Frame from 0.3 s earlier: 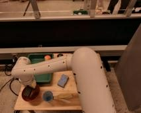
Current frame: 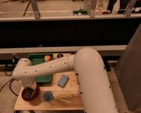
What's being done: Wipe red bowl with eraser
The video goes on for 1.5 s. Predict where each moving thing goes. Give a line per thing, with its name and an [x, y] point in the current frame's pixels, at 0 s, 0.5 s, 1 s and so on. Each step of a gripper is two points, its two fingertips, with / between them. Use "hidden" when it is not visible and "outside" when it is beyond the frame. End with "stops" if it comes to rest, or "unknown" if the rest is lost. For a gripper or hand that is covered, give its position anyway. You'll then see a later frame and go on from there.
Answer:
black eraser: [28, 93] [32, 94] [33, 92] [30, 92]
robot's right gripper: [29, 90]/[28, 90] [33, 92]/[32, 91] [34, 89]/[34, 89] [30, 89]/[29, 89]

